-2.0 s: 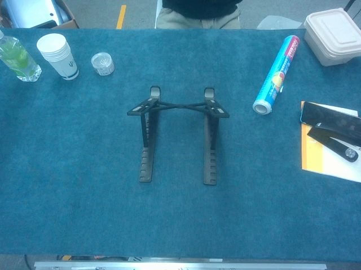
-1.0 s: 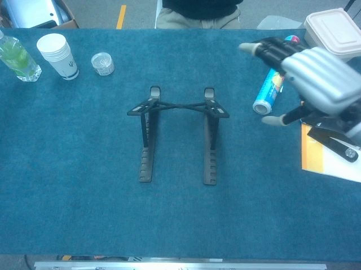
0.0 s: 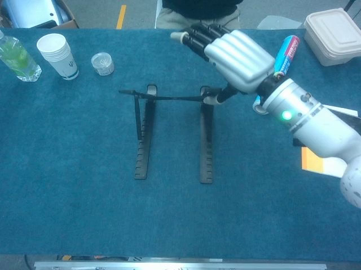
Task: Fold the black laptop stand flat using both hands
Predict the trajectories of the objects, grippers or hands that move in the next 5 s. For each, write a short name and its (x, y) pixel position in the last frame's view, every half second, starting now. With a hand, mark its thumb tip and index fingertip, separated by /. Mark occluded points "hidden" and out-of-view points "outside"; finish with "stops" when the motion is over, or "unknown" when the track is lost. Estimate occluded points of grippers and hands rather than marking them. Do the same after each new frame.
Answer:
black folding laptop stand: (174, 127) (174, 111) (176, 100) (176, 97) stops
right robot hand: (205, 100)/(171, 35) (208, 75)/(179, 10) (215, 60)/(191, 0) (220, 55)/(196, 0) (222, 51)/(200, 0) (226, 58)/(206, 0) (223, 84)/(202, 9) (205, 109)/(185, 47) (203, 119)/(184, 65) (208, 120)/(192, 69) (216, 118)/(197, 62)

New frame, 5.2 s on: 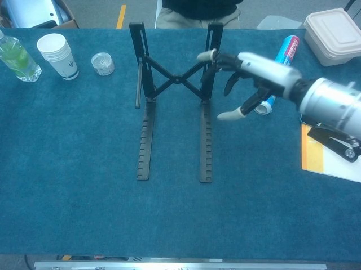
left robot hand: outside (2, 116)/(19, 59) (71, 121)/(100, 72) (116, 108)/(146, 66) (148, 97)/(171, 61) (138, 100)/(156, 70) (145, 98)/(161, 69) (148, 100)/(164, 69) (150, 93)/(164, 64) (140, 97)/(154, 65) (103, 93)/(120, 57)
right robot hand: (219, 117)/(198, 58) (250, 82)/(232, 0) (268, 78)/(251, 0) (274, 78)/(257, 0) (278, 76)/(262, 0) (280, 78)/(266, 0) (282, 78)/(268, 0) (281, 79)/(268, 0) (280, 80)/(265, 0) (278, 82)/(262, 0) (274, 77)/(259, 0)

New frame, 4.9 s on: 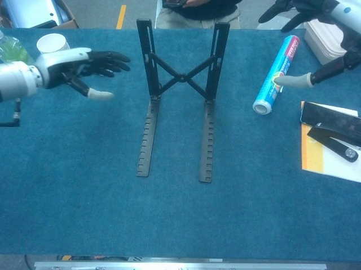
black folding laptop stand: (180, 94) (180, 94) (180, 94) (180, 99) (179, 115) (178, 133) stops
left robot hand: (112, 96)/(129, 60) (72, 84)/(87, 44) (47, 75)/(58, 31) (42, 75)/(53, 31) (44, 76)/(56, 32) (50, 79)/(64, 35) (69, 95)/(90, 53) (92, 113)/(123, 75) (111, 121)/(143, 88) (119, 121)/(149, 89) (114, 120)/(144, 87)
right robot hand: (275, 80)/(259, 0) (260, 67)/(246, 0) (236, 60)/(223, 0) (228, 73)/(216, 7) (235, 99)/(214, 29) (247, 115)/(218, 43) (254, 128)/(211, 67) (249, 137)/(204, 91) (240, 142)/(193, 106) (226, 143)/(178, 115) (215, 140)/(167, 117)

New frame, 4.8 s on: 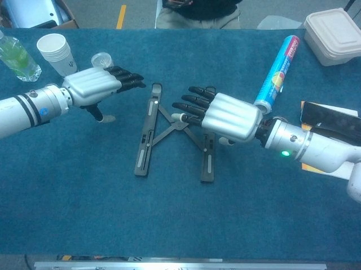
black folding laptop stand: (178, 133) (172, 133) (168, 133) (165, 132) (166, 132) (164, 132) stops
left robot hand: (115, 119)/(145, 86) (114, 122)/(142, 89) (119, 127)/(147, 94) (128, 130)/(155, 97) (132, 131)/(159, 98) (135, 134)/(161, 101) (134, 131)/(156, 96) (104, 103)/(131, 65) (75, 87)/(95, 41) (56, 77)/(71, 26) (53, 76)/(66, 25)
right robot hand: (220, 141)/(173, 116) (209, 139)/(160, 119) (204, 141)/(155, 121) (199, 140)/(151, 121) (196, 140)/(147, 120) (190, 138)/(140, 119) (185, 136)/(135, 115) (187, 136)/(135, 104) (183, 140)/(128, 115) (185, 148)/(128, 129) (188, 153)/(133, 139)

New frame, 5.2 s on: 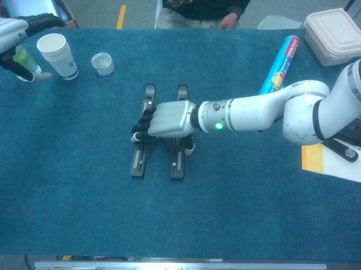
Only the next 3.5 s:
left robot hand: (52, 75)/(64, 24) (51, 75)/(64, 24) (54, 79)/(67, 29) (55, 76)/(68, 25) (38, 75)/(55, 25) outside outside outside
right robot hand: (187, 154)/(133, 140) (183, 154)/(127, 137) (174, 152)/(120, 131) (173, 152)/(119, 131) (188, 116)/(140, 73) (274, 83)/(254, 19) outside outside

